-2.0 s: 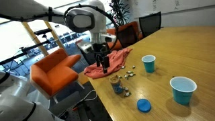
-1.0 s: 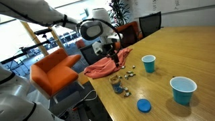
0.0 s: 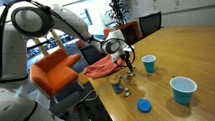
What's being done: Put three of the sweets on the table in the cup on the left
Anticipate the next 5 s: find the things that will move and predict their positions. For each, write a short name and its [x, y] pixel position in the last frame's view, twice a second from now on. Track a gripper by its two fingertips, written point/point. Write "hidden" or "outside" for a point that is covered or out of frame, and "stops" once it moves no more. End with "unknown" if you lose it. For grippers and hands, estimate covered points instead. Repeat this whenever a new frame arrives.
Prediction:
white and green wrapped sweet: [132, 75] [132, 75] [132, 75] [131, 72] [135, 67] [143, 58] [149, 52] [147, 58] [147, 59] hidden hidden
white and green wrapped sweet: [129, 72] [129, 72] [129, 73] [129, 71] [133, 66] [141, 58] [147, 52] [146, 58] hidden hidden hidden
gripper: [132, 71]/[129, 65] [133, 75]/[130, 69] [133, 76]/[130, 71] [132, 74]/[131, 72] [134, 65]/[134, 63] [141, 50]/[141, 48] [150, 52]/[150, 50] [149, 58]/[148, 56] [151, 57]/[150, 55] [145, 52]/[142, 47] [129, 51]/[125, 45]

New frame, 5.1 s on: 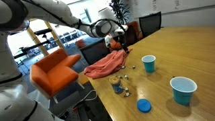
white and green wrapped sweet: [134, 67] [134, 67] [134, 67] [134, 67] [134, 67] [134, 66] [136, 61] [143, 51] [148, 53] hidden hidden
gripper: [128, 53]/[125, 47] [132, 65]/[129, 59] [135, 67]/[132, 61] [136, 66]/[133, 60] [135, 67]/[132, 61] [135, 66]/[133, 64] [135, 63]/[134, 62] [145, 50]/[144, 48] [150, 54]/[149, 52] [148, 55]/[147, 50] [131, 54]/[129, 48]

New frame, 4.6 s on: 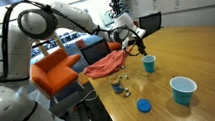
white and green wrapped sweet: [123, 67] [123, 67] [123, 67] [123, 67] [123, 67] [124, 68] [131, 62] [139, 55] [146, 54] [148, 56] hidden
gripper: [146, 54]/[145, 49] [128, 56]/[126, 50] [122, 67]/[119, 62] [126, 70]/[122, 65] [126, 70]/[123, 65] [126, 69]/[125, 67] [126, 68]/[126, 67] [137, 55]/[137, 54] [150, 54]/[149, 53] [149, 57]/[147, 54] [143, 49]/[140, 43]

